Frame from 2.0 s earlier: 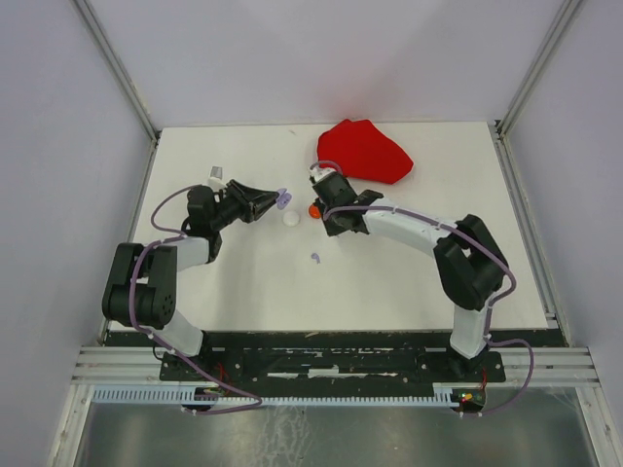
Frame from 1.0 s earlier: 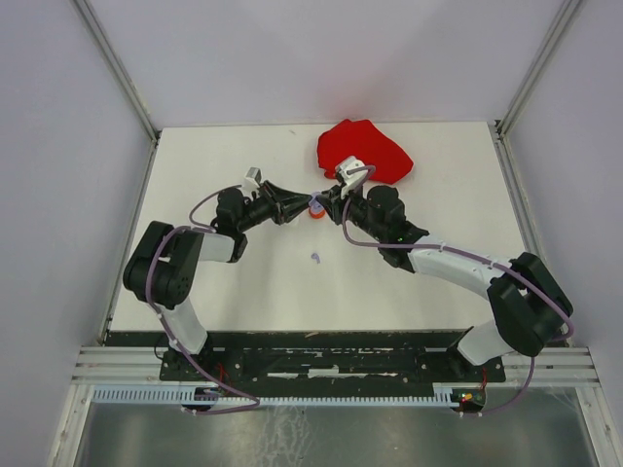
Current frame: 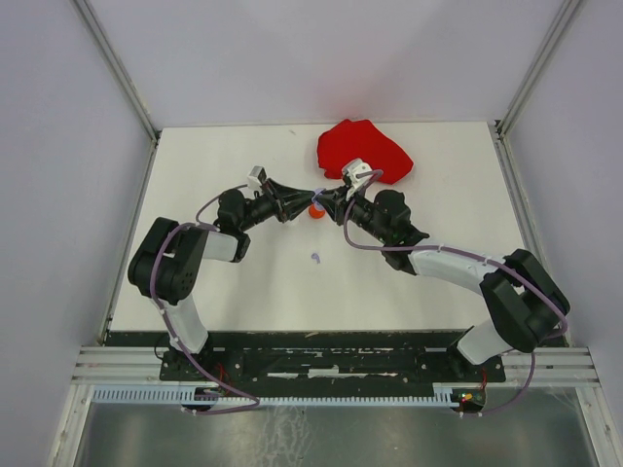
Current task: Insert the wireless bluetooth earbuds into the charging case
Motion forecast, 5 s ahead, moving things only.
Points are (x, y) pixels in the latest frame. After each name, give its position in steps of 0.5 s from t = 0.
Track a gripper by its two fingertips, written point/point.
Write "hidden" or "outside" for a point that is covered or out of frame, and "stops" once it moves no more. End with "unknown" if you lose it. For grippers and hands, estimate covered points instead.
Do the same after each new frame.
purple charging case: (318, 199) (319, 199) (321, 199) (300, 194) (274, 186) (268, 190) stops
purple earbud: (319, 197) (320, 198) (322, 198) (301, 193) (275, 185) (269, 189) stops
robot's left gripper: (316, 198)/(315, 194) (316, 197)/(315, 193) (316, 198)/(315, 194) (287, 189)/(285, 185) (267, 187)/(265, 184) (260, 191)/(258, 188) stops
robot's right gripper: (317, 196)/(320, 193) (317, 198)/(320, 196) (324, 189)/(335, 180) (329, 206)/(342, 197) (312, 252)/(324, 240) (310, 253)/(321, 243) (313, 259)/(324, 248) (314, 259)/(325, 248) (313, 259)/(324, 247) (314, 253)/(326, 242) (314, 252)/(326, 242)

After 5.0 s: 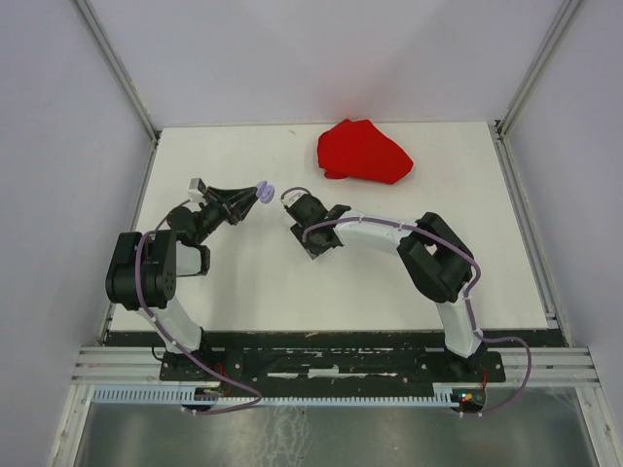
purple charging case: (265, 193) (265, 193) (265, 193) (265, 193) (265, 193) (265, 192) (264, 192) (264, 192) (264, 192) (277, 199) (293, 203)
purple earbud: (267, 191) (267, 191) (267, 191) (267, 191) (267, 191) (267, 191) (266, 191) (266, 191) (266, 191) (279, 198) (295, 201)
robot's left gripper: (258, 192)/(256, 189) (258, 193)/(256, 189) (258, 193)/(256, 189) (258, 193)/(256, 189) (258, 192)/(256, 189) (258, 192)/(256, 188) (257, 192)/(255, 188) (257, 192)/(255, 188) (257, 192)/(255, 188) (267, 197)/(265, 193) (287, 202)/(286, 198)
robot's right gripper: (314, 251)/(327, 242) (312, 254)/(325, 244) (316, 257)/(329, 248) (318, 259)/(331, 249) (315, 259)/(327, 252) (311, 258)/(323, 253) (314, 255)/(323, 252) (315, 254)/(321, 252) (317, 253)/(321, 251) (318, 202)/(321, 200) (317, 188)/(320, 186)

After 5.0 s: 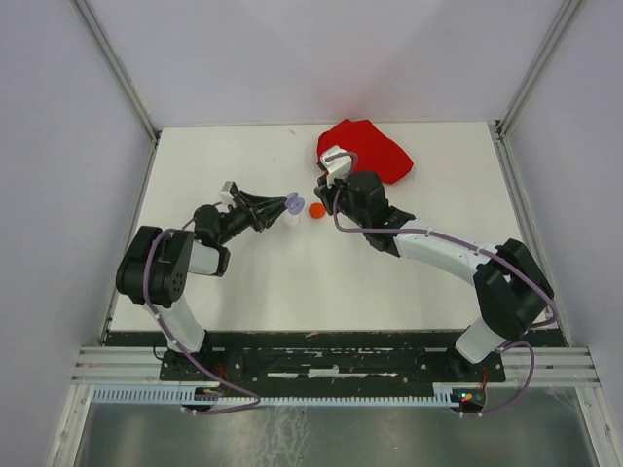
purple charging case: (294, 203) (300, 204) (305, 203) stops
purple earbud: (296, 201) (302, 202) (306, 201) stops
robot's left gripper: (288, 202)/(286, 198) (294, 204)/(293, 199) (299, 203)/(298, 198) stops
robot's right gripper: (316, 189)/(320, 186) (309, 187)/(312, 184) (307, 191)/(310, 188) (307, 196)/(310, 193) (307, 198)/(310, 195) (308, 198)/(310, 195) (308, 199)/(310, 196) (307, 199)/(310, 196) (307, 200)/(311, 195) (307, 203)/(312, 196) (316, 199)/(328, 189)

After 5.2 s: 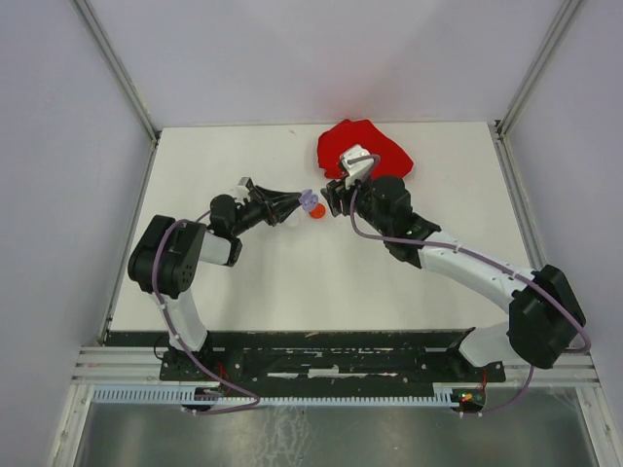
purple charging case: (309, 199) (307, 199) (306, 203) (307, 209) (310, 210) (316, 205) (321, 202) (323, 206) (322, 206) (324, 209) (320, 216)
purple earbud: (311, 198) (309, 198) hidden hidden (311, 209) (318, 204) (323, 200) hidden hidden hidden hidden
purple earbud: (311, 203) (309, 203) hidden hidden (311, 214) (318, 209) (323, 205) hidden hidden hidden hidden
robot's left gripper: (302, 199)/(301, 195) (301, 199)/(301, 195) (301, 199)/(301, 195) (302, 206)/(302, 202) (303, 213)/(303, 209) (301, 205)/(301, 201) (316, 201)/(315, 196) (316, 207)/(316, 202) (315, 208)/(315, 203) (314, 208)/(315, 203) (313, 218)/(315, 214)
robot's right gripper: (321, 190)/(339, 178) (324, 213)/(346, 201) (316, 224)/(344, 211) (314, 218)/(342, 207) (323, 211)/(352, 201) (341, 213)/(370, 203) (332, 224)/(358, 209) (315, 216)/(342, 200) (322, 210)/(350, 195) (349, 208)/(380, 195) (356, 206)/(388, 196)

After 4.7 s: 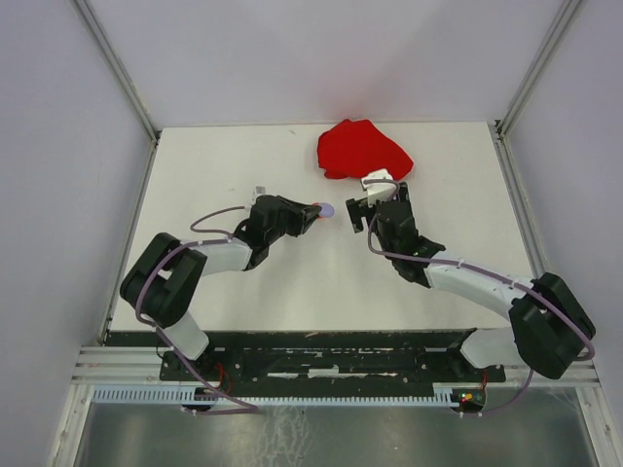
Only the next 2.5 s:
purple charging case: (325, 210) (318, 219) (314, 227) (314, 232) stops
robot's left gripper: (317, 212)/(319, 208) (310, 220)/(313, 216) (307, 228)/(310, 225) (305, 233)/(310, 228) (280, 230)/(297, 216) (215, 208)/(233, 185)
robot's right gripper: (356, 206)/(388, 195) (356, 213)/(387, 203) (356, 214)/(387, 204) (356, 215)/(388, 205) (358, 215)/(390, 207) (409, 196)/(440, 207)

